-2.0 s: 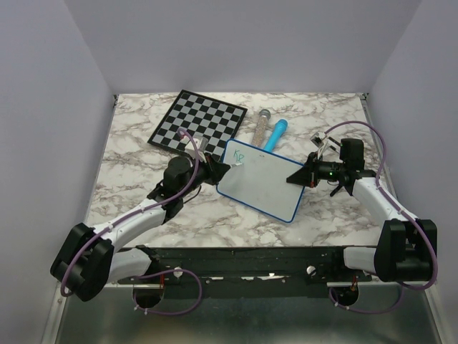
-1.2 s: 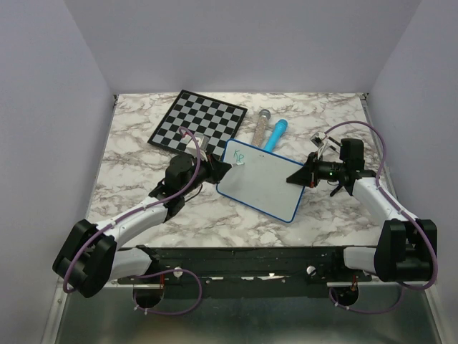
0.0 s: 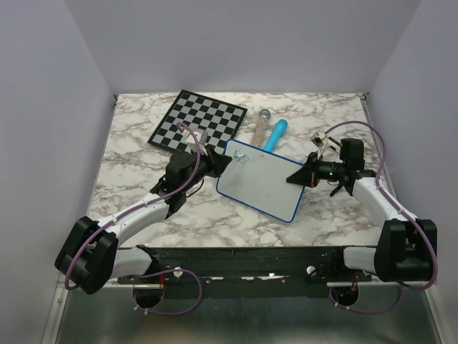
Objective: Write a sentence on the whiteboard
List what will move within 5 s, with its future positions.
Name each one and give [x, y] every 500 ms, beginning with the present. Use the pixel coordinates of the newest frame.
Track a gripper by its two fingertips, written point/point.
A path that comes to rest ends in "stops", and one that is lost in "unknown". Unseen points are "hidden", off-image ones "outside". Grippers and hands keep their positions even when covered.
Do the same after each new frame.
white marker pen: [236, 158] [235, 159] [236, 164] [238, 163] [239, 163] [241, 162] [242, 163] [241, 165] [239, 171] [240, 166] [242, 163]
robot's left gripper: [230, 156]/[231, 156] [229, 158]/[230, 158] [230, 163]/[231, 163] [233, 167]/[234, 167] [232, 163]/[233, 163] [235, 160]/[236, 160] [236, 161]/[237, 161] [235, 163]/[235, 164] [232, 170]/[233, 170] [235, 162]/[235, 162] [236, 162]/[236, 162]

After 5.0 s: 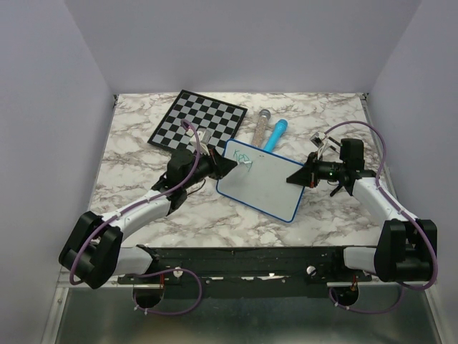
white marker pen: [242, 163] [245, 160] [245, 161] [244, 166] [241, 164] [235, 162] [228, 169] [226, 171] [230, 175] [240, 181] [249, 178]
robot's left gripper: [236, 162]/[236, 162] [238, 158]/[239, 158] [240, 160]/[240, 160] [238, 165]/[238, 165] [235, 164]/[236, 164] [225, 155]/[226, 155] [219, 169]/[220, 170] [218, 171]/[218, 171] [222, 175]/[222, 176] [232, 182]/[232, 182] [244, 180]/[244, 181]

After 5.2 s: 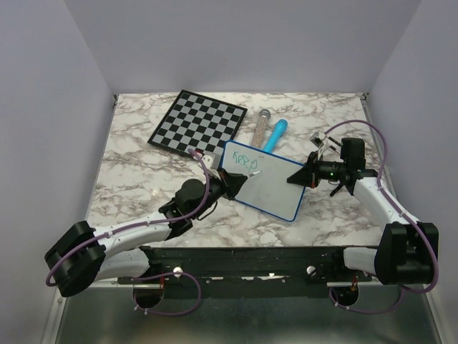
white marker pen: [252, 175] [254, 169] [255, 169] [258, 168] stops
robot's left gripper: [246, 175]/[246, 176] [249, 169]/[250, 170] [250, 169]/[251, 169] [253, 168]/[253, 169] [255, 168]/[256, 169] [253, 166]/[254, 166] [254, 166]/[254, 166] [254, 165]/[255, 165] [253, 167]/[254, 167] [251, 172]/[252, 172] [252, 175]/[253, 175]

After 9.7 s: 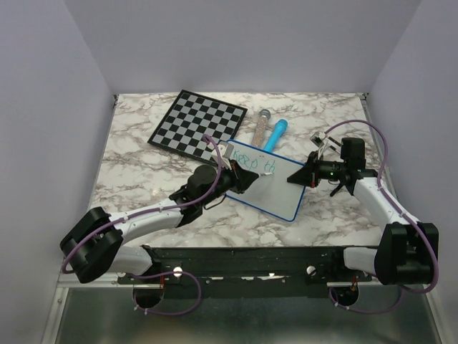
white marker pen: [263, 174] [266, 174] [267, 173] [266, 172] [263, 173] [267, 178] [262, 173] [228, 170] [220, 178] [215, 182] [216, 181]
robot's left gripper: [257, 174]/[258, 174] [260, 172]/[261, 172] [263, 171]/[264, 171] [261, 168]/[262, 169] [257, 171]/[258, 172] [260, 176]/[261, 176] [260, 173]/[261, 174] [218, 170]/[219, 170] [210, 182]/[210, 182] stops

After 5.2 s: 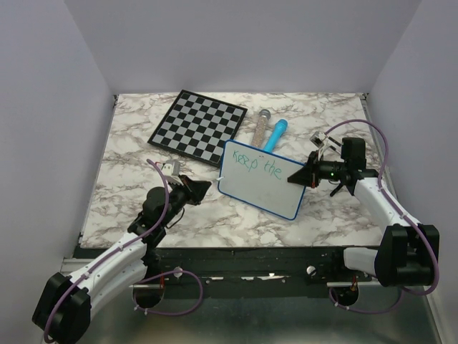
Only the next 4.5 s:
white marker pen: [216, 181] [216, 181] [216, 180] [221, 178] [225, 177] stops
robot's left gripper: [209, 181]/[210, 181] [209, 182]/[210, 182] [209, 182]/[210, 182] [215, 182]/[216, 183] [218, 178]/[219, 178] stops

